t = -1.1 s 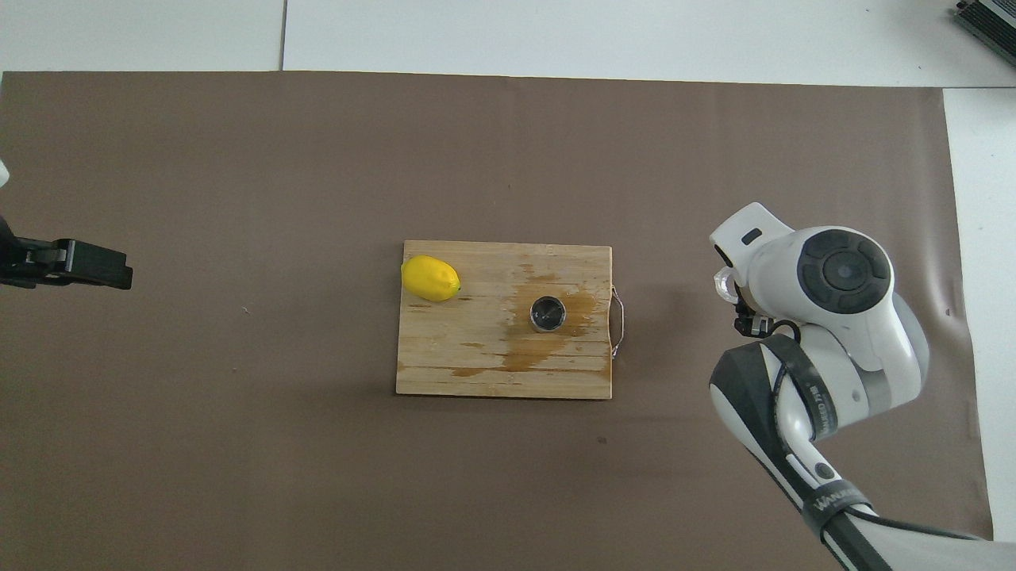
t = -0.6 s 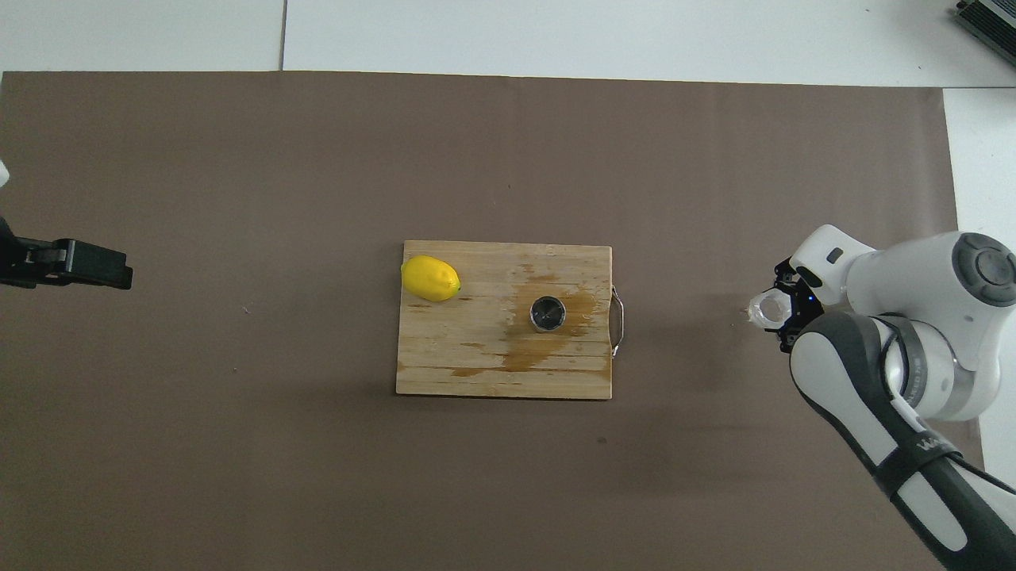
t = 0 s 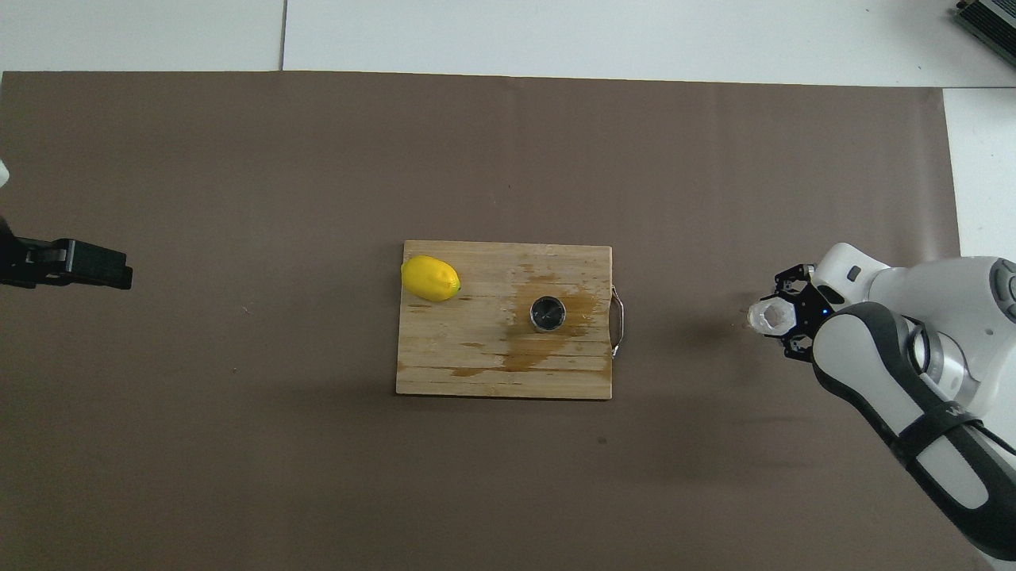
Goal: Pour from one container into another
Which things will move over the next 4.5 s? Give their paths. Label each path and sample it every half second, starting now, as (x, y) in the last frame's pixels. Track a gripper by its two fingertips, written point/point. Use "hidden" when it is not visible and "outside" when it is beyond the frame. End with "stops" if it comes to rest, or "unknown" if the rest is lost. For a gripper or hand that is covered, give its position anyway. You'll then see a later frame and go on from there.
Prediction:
robot's right gripper: (763, 300)/(767, 331) (755, 292)/(760, 331) (768, 274)/(774, 332) (831, 239)/(820, 304) (835, 230)/(783, 277) (876, 238)/(797, 246) (899, 274)/(814, 266) (897, 276)/(813, 268) (915, 272)/(830, 262) (928, 276)/(843, 264)

